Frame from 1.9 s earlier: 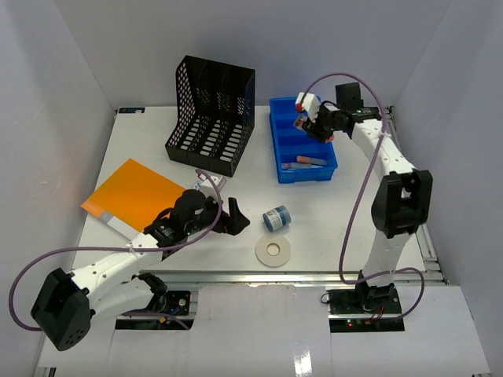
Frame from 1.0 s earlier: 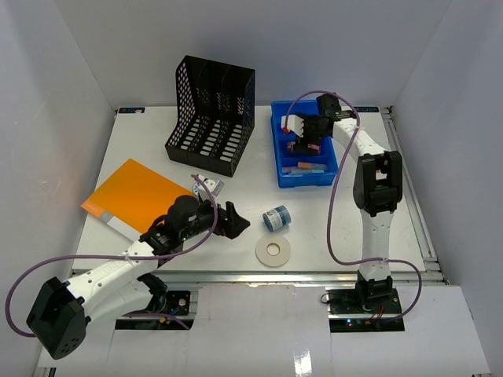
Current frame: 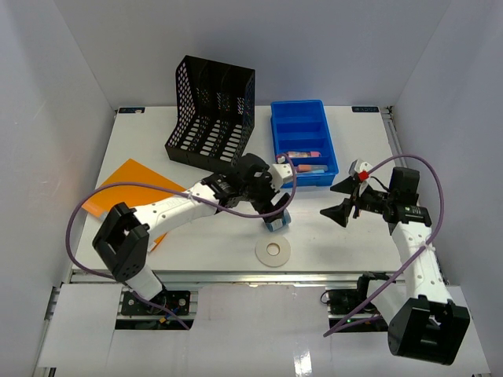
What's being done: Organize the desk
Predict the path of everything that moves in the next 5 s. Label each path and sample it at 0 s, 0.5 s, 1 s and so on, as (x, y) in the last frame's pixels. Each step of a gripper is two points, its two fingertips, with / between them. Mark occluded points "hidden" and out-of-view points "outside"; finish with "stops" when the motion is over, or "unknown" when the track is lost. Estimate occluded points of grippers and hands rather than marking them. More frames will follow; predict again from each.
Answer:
robot's left gripper: (270, 194)/(283, 215) (279, 199)/(289, 220) (272, 208)/(283, 228) (270, 209)/(279, 225) (285, 173)/(294, 190) (292, 120)/(300, 137) (294, 112)/(302, 127) (293, 119)/(301, 134) (292, 117)/(302, 136) (292, 116)/(303, 136) (295, 84)/(314, 103)

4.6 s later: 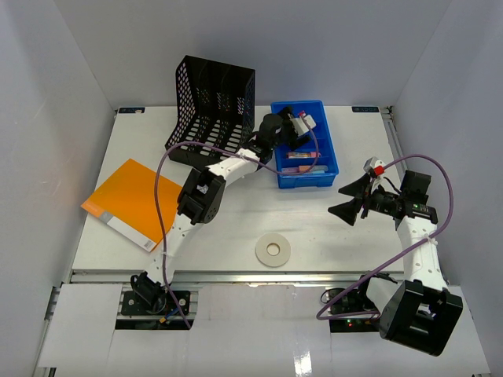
small blue jar: hidden hidden hidden hidden (204, 196) (211, 196) (239, 200) (272, 215) (281, 218) stops
robot's left gripper: (293, 114)/(305, 134) (287, 85)/(309, 102) (204, 184)/(228, 184) (192, 199)/(216, 193) (192, 193)/(215, 188) (195, 192)/(213, 189) (237, 197)/(249, 202) (274, 207)/(277, 215) (282, 213)/(284, 220) (285, 212)/(286, 219) (287, 207)/(288, 215)
robot's right gripper: (328, 208)/(338, 190) (328, 207)/(339, 190) (330, 205)/(342, 190) (330, 204)/(343, 189) (330, 204)/(343, 189) (330, 204)/(342, 189) (320, 225)/(325, 201) (308, 239)/(301, 210) (296, 230)/(287, 203) (291, 234)/(281, 206) (291, 230)/(284, 202)

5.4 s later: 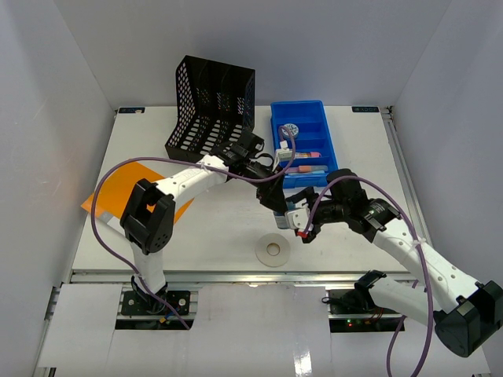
small blue jar: (285, 214) (286, 214) (303, 187) (313, 132) hidden (310, 128) (310, 133) stops
robot's left gripper: (287, 207)/(289, 214) (288, 202)/(290, 211) (252, 165)/(267, 180) (209, 197)/(230, 203) (208, 206)/(228, 209) (209, 208)/(229, 210) (210, 208)/(230, 212) (221, 223)/(238, 227) (222, 232)/(239, 234) (223, 236)/(238, 237) (225, 239)/(240, 240)
robot's right gripper: (292, 225)/(286, 200) (292, 226)/(286, 201) (306, 206)/(309, 182) (307, 128)/(327, 122) (306, 122)/(326, 122) (303, 127)/(323, 127) (296, 126)/(319, 122) (282, 252)/(276, 226) (273, 249)/(272, 224) (271, 247)/(272, 224) (269, 238)/(269, 229)

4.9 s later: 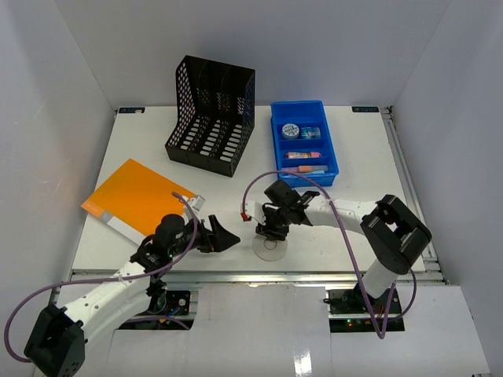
white tape roll: (270, 244) (273, 237) (272, 234) (272, 231) (273, 230) (272, 229) (272, 227) (273, 222) (273, 217) (288, 152) hidden
robot's left gripper: (225, 238)/(239, 239) (232, 244)/(246, 243) (246, 242)/(260, 238) (263, 235)/(268, 233) (268, 232)/(270, 231) (265, 231)/(266, 232) (267, 227)/(268, 229) (267, 220)/(267, 223) (257, 206)/(267, 227) (233, 191)/(251, 211) (223, 202)/(242, 218)
robot's right gripper: (269, 239)/(270, 228) (272, 232)/(272, 225) (270, 228)/(271, 221) (270, 224)/(271, 217) (271, 228)/(274, 206) (289, 221)/(284, 195) (282, 229)/(274, 203) (275, 223)/(273, 217) (275, 221)/(274, 218) (296, 150)/(297, 148) (295, 104)/(297, 102)

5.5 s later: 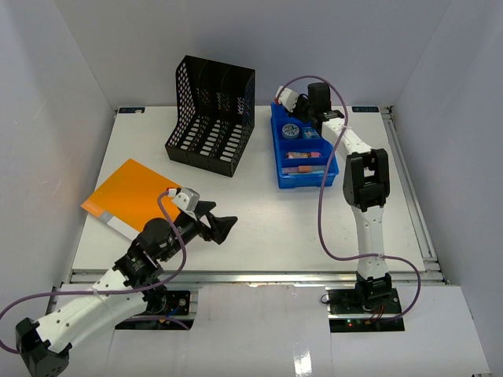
orange folder: (139, 203) (139, 203) (139, 203) (139, 203) (139, 203) (139, 203) (139, 203) (142, 196) (151, 190) (160, 191) (162, 190)
robot's left gripper: (216, 203)/(237, 216) (218, 208)/(238, 220) (214, 216)/(234, 217) (179, 210)/(196, 195) (151, 222)/(160, 198) (129, 234)/(137, 210) (126, 243)/(133, 220) (131, 224)/(133, 218) (140, 219)/(140, 217) (150, 219)/(150, 217) (154, 218)/(154, 216)
robot's right gripper: (296, 112)/(298, 109) (300, 116)/(310, 99) (295, 132)/(305, 110) (292, 213)/(294, 195) (292, 216)/(294, 196) (293, 216)/(294, 196) (292, 216)/(294, 197) (292, 217)/(294, 198) (291, 222)/(292, 203) (243, 240)/(240, 216) (197, 250)/(189, 224)

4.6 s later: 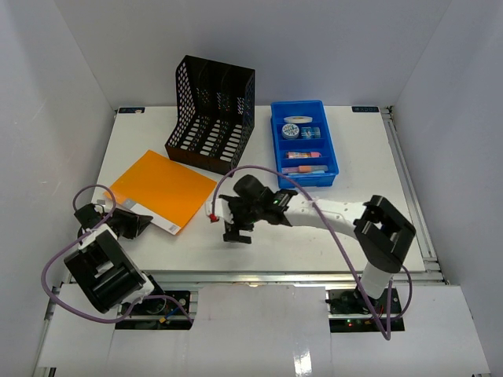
orange folder: (161, 191) (163, 190) (163, 190) (164, 190) (165, 192) (159, 188) (143, 170) (127, 153) (185, 114) (209, 86) (207, 74)
robot's left gripper: (151, 219)/(151, 217) (154, 217)/(155, 216) (156, 217)/(156, 215) (156, 217)/(156, 215) (154, 224)/(157, 206) (153, 212)/(153, 206) (146, 198)/(146, 195) (124, 161)/(126, 159) (170, 110)/(173, 109) (197, 95)/(201, 96) (195, 87)/(199, 88)
robot's right gripper: (230, 241)/(227, 215) (195, 249)/(186, 224) (185, 236)/(178, 217) (183, 225)/(182, 223) (179, 220)/(179, 220) (182, 228)/(182, 228) (188, 250)/(182, 222) (252, 205)/(247, 177) (279, 218)/(275, 193) (290, 221)/(289, 196) (291, 219)/(291, 194)

